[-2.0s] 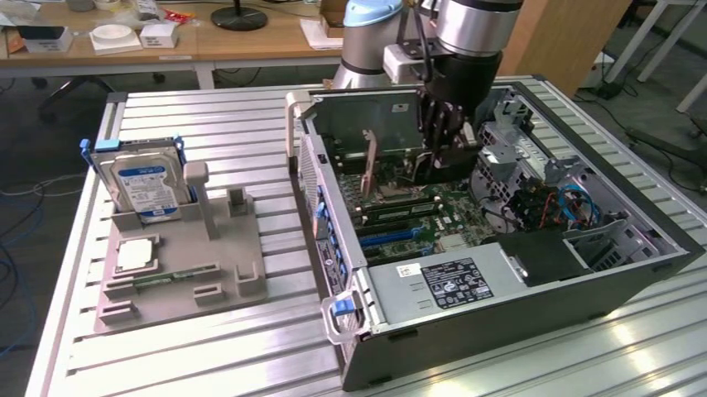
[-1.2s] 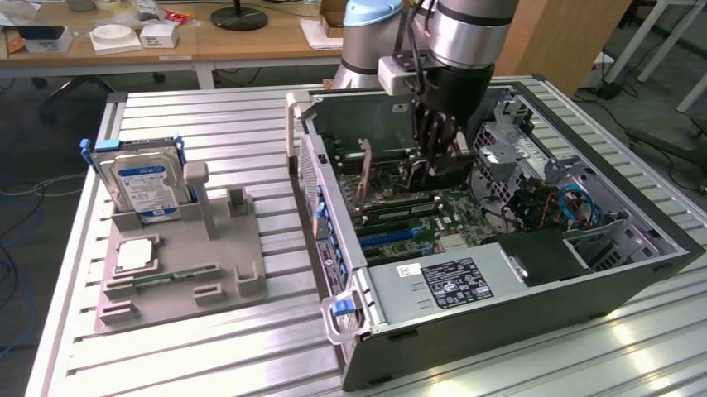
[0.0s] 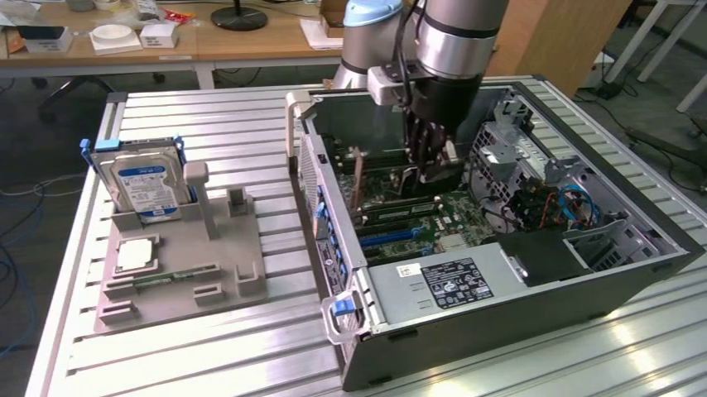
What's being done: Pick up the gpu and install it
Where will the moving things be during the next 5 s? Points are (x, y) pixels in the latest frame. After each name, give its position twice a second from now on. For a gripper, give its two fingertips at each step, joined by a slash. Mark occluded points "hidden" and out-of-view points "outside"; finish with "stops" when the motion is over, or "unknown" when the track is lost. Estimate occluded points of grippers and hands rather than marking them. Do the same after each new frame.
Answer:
graphics card with metal bracket: (407, 182) (406, 184) (405, 185) (405, 187) (405, 189) (405, 191) (404, 194) (401, 197) stops
gripper: (414, 181)/(419, 190) (413, 183)/(417, 192) (413, 185)/(417, 194) (413, 187)/(417, 195) (413, 188)/(418, 197) (413, 190)/(418, 199) (411, 193)/(415, 202) (408, 196)/(413, 204) (408, 198)/(412, 206) stops

